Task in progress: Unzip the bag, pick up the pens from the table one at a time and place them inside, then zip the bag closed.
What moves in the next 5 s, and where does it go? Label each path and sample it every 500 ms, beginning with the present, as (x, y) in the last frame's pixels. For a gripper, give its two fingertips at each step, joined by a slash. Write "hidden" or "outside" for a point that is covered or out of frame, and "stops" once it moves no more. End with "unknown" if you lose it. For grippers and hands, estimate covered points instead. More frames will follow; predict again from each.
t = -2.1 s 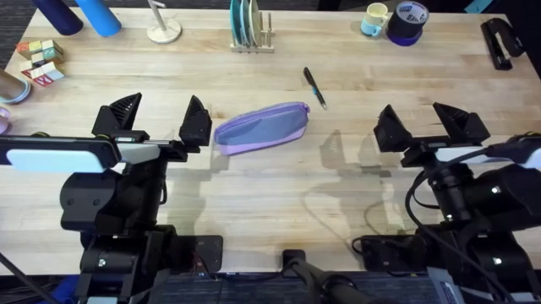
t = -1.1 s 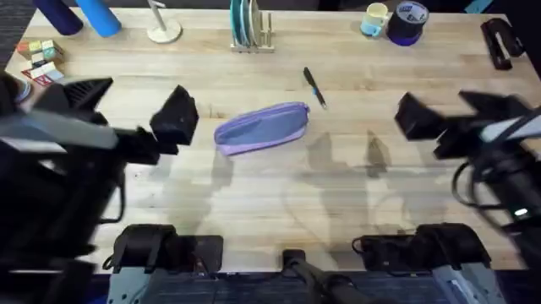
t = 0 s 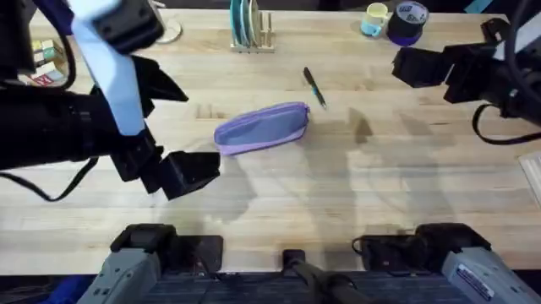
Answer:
robot's left gripper: (189, 100)/(219, 149) (191, 97)/(217, 150) (204, 104)/(220, 152) (215, 111)/(219, 149) (223, 116)/(223, 147) (225, 126)/(225, 128) stops
robot's right gripper: (401, 51)/(451, 48) (401, 51)/(451, 47) (401, 51)/(451, 47) (401, 51)/(451, 47) (401, 51)/(451, 47) (402, 51)/(451, 47) (369, 61)/(406, 57) (329, 88)/(347, 91) (326, 92)/(345, 95) (323, 96)/(343, 99) (314, 102)/(330, 108)

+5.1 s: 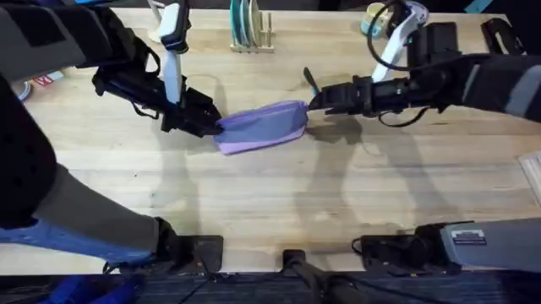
purple zippered pencil bag: (261, 127) (261, 127) (261, 127) (262, 127) (263, 127) (260, 122) (258, 117) (248, 117) (242, 117) (248, 116) (254, 115)
robot's right gripper: (310, 103)/(327, 109) (297, 102)/(314, 105) (297, 99)/(313, 102) (295, 101)/(302, 103) (302, 100)/(302, 100) (300, 85)/(300, 85) (274, 81)/(274, 81) (240, 90)/(240, 90) (238, 91)/(238, 91) (275, 44)/(309, 19) (305, 23)/(342, 9)

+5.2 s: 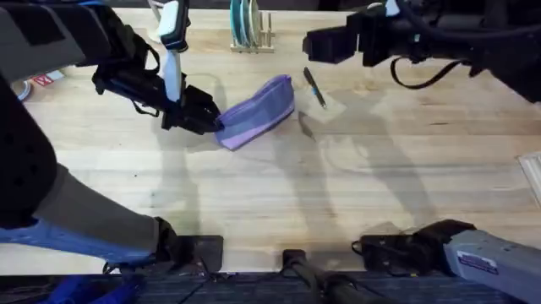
robot's right gripper: (305, 39)/(341, 27) (310, 72)/(340, 50) (314, 59)/(332, 41) (308, 66)/(322, 62) (307, 68)/(320, 70) (306, 68)/(322, 69) (294, 62)/(312, 64) (287, 69)/(305, 78) (281, 73)/(297, 81) (281, 76)/(287, 79) (282, 75)/(282, 75)

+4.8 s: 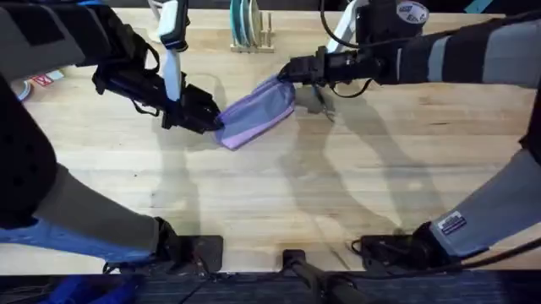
purple zippered pencil bag: (257, 113) (258, 108) (254, 104) (246, 102) (228, 102) (237, 99) (254, 105) (260, 111) stops
robot's left gripper: (225, 123)/(225, 123) (226, 122)/(226, 122) (226, 122)/(226, 122) (221, 128)/(221, 128) (218, 134)/(218, 134) (219, 132)/(219, 133) (227, 120)/(227, 120) stops
robot's right gripper: (282, 75)/(282, 75) (284, 62)/(284, 62) (282, 55)/(282, 56) (248, 54)/(249, 54) (203, 68)/(204, 68) (220, 68)/(221, 68) outside (298, 27)/(344, 13) (334, 65)/(378, 53) (327, 93)/(366, 81) (320, 93)/(356, 81)

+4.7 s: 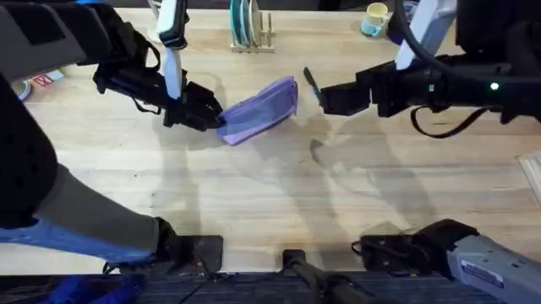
robot's right gripper: (322, 95)/(359, 82) (320, 93)/(356, 80) (312, 91)/(347, 80) (290, 93)/(322, 82) (282, 92)/(312, 83) (282, 89)/(293, 85) (284, 87)/(291, 85) (285, 87)/(292, 85) (288, 84)/(292, 83) (291, 83)/(291, 83) (290, 74)/(290, 74)

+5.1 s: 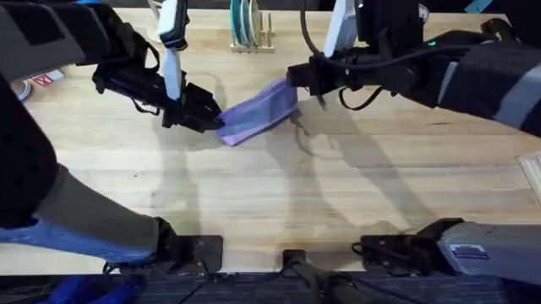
purple zippered pencil bag: (259, 112) (256, 114) (254, 116) (251, 116) (256, 115) (254, 121) (248, 117) (233, 103) (216, 95) (223, 98) (227, 100)
robot's left gripper: (226, 121)/(226, 121) (224, 122)/(225, 122) (223, 123)/(223, 123) (222, 125)/(222, 125) (226, 122)/(226, 122) (221, 124)/(221, 124) (218, 126)/(218, 126) (218, 128)/(218, 128) (219, 130)/(219, 130) (219, 130)/(219, 130) (224, 119)/(224, 119)
robot's right gripper: (290, 74)/(290, 74) (256, 92)/(256, 92) (238, 103)/(238, 103) (233, 105)/(233, 105) (252, 92)/(252, 92) (228, 114)/(228, 114) (210, 112)/(210, 112) (197, 108)/(197, 107) (182, 109)/(182, 109) (178, 108)/(178, 108) (75, 148)/(107, 81)

